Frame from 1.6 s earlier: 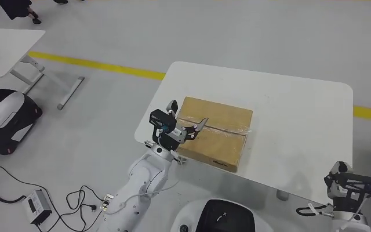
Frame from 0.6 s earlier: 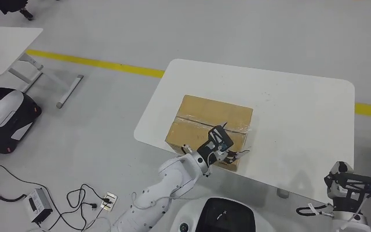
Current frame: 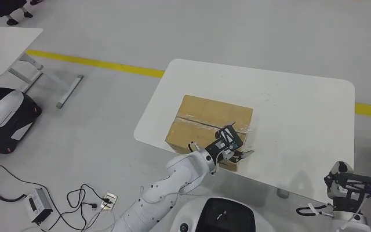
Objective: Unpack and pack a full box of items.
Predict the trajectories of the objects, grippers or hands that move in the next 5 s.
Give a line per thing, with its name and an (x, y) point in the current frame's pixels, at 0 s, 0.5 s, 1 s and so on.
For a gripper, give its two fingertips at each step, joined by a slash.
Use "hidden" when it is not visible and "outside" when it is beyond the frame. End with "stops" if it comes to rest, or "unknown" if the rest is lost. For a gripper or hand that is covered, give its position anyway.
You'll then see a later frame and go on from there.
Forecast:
clear packing tape strip: (214, 125) (214, 125) (214, 125) (214, 125) (213, 125) (209, 121) (196, 113) (179, 106) (164, 100) (154, 99) (154, 101)
robot's left gripper: (231, 120)/(255, 154) (229, 121)/(251, 154) (228, 119)/(249, 152) (230, 122)/(244, 146) (231, 123)/(241, 140) (233, 123)/(233, 124) (207, 100)/(208, 101) (171, 88)/(171, 88) (148, 79)/(148, 79) (130, 78)/(131, 78) (122, 80)/(122, 80)

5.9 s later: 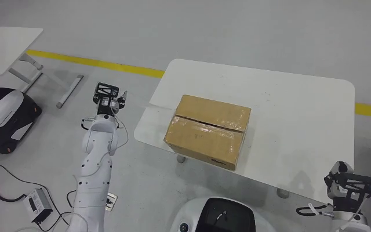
brown cardboard box: (208, 131) (208, 131) (208, 131) (208, 131) (208, 131) (213, 133) (222, 137) (230, 139) (232, 133) (234, 128) (234, 128)
clear packing tape strip: (157, 107) (164, 108) (171, 108) (171, 108) (171, 108) (174, 109) (179, 109) (182, 110) stops
robot's left gripper: (96, 85)/(129, 93) (86, 85)/(125, 90) (157, 92)/(187, 117) (208, 106)/(222, 139) (206, 101)/(215, 133) (211, 103)/(215, 119) (227, 110)/(227, 110) (240, 105)/(241, 112) (235, 65)/(243, 100) (234, 65)/(242, 98) (239, 66)/(247, 98)
robot's right gripper: (336, 161)/(336, 161) (336, 161)/(336, 161) (336, 161)/(336, 161) (342, 164)/(342, 164) (344, 164)/(344, 164) (345, 162)/(345, 162) (348, 162)/(348, 162) (349, 162)/(349, 162) (352, 162)/(353, 162) (355, 163)/(355, 163) (355, 163)/(355, 163)

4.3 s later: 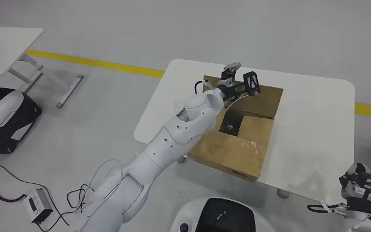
robot's left gripper: (235, 61)/(244, 95) (236, 68)/(243, 100) (240, 65)/(252, 100) (224, 96)/(241, 133) (203, 101)/(227, 138) (199, 99)/(222, 134) stops
robot's right gripper: (353, 162)/(354, 162) (356, 163)/(356, 164) (357, 161)/(358, 161) (329, 159)/(330, 159) (313, 166)/(314, 166) (269, 161)/(270, 161) (271, 154)/(272, 154) (264, 142)/(265, 140) (255, 154)/(264, 138) (252, 158)/(260, 141) (251, 160)/(257, 143)

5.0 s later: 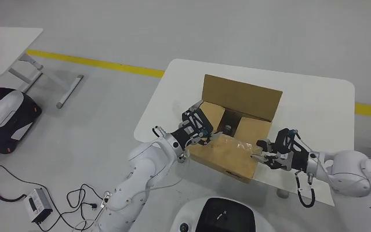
robot's right gripper: (251, 160)/(257, 143) (245, 161)/(249, 148) (241, 166)/(244, 154) (242, 164)/(247, 151) (237, 167)/(240, 154) (236, 160)/(236, 160) (250, 144)/(250, 144) (263, 131)/(263, 131) (269, 146)/(275, 130) (268, 154)/(280, 126) (267, 148)/(276, 129)

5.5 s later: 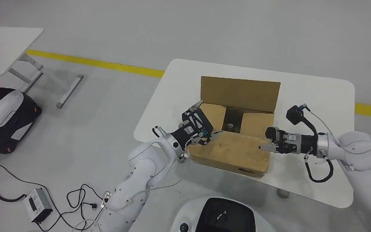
brown cardboard box: (235, 126) (233, 123) (232, 120) (231, 118) (230, 119) (230, 119) (230, 119) (230, 119) (230, 120) (230, 123) (230, 127)
robot's left gripper: (199, 99)/(222, 134) (199, 99)/(222, 134) (199, 99)/(222, 134) (198, 98)/(223, 133) (195, 91)/(223, 126) (194, 91)/(222, 125) (198, 96)/(221, 129) (204, 103)/(224, 138) (211, 111)/(227, 150) (216, 126)/(227, 167) (204, 112)/(222, 149)
robot's right gripper: (260, 150)/(267, 133) (258, 154)/(264, 139) (256, 144)/(256, 144) (259, 135)/(259, 135) (258, 136)/(258, 136) (258, 141)/(258, 141) (258, 146)/(258, 146) (257, 148)/(257, 146) (270, 156)/(291, 116) (253, 164)/(261, 137) (242, 164)/(242, 164)

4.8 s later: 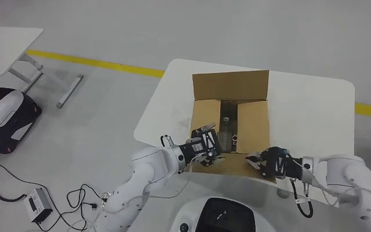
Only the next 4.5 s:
brown cardboard box: (230, 125) (230, 127) (228, 128) (226, 129) (224, 130) (223, 130) (223, 130) (223, 130) (220, 129) (219, 126)
clear packing tape strip: (180, 115) (180, 115) (179, 114) (177, 113) (176, 111) (175, 111) (175, 111) (175, 110) stops
clear plastic bottle: (225, 135) (225, 135) (224, 135) (221, 135) (217, 135) (216, 135) (216, 135) (216, 134) (214, 133) (215, 131)
robot's left gripper: (211, 121)/(225, 161) (202, 109)/(221, 145) (203, 110)/(223, 146) (203, 110)/(223, 146) (203, 109)/(223, 146) (203, 107)/(219, 139) (201, 108)/(218, 139) (197, 108)/(210, 135) (193, 106)/(206, 133) (198, 114)/(199, 116)
robot's right gripper: (244, 160)/(244, 159) (241, 166)/(241, 166) (251, 148)/(251, 147) (274, 144)/(274, 144) (252, 154)/(252, 154) (270, 138)/(270, 138) (268, 143)/(268, 143) stops

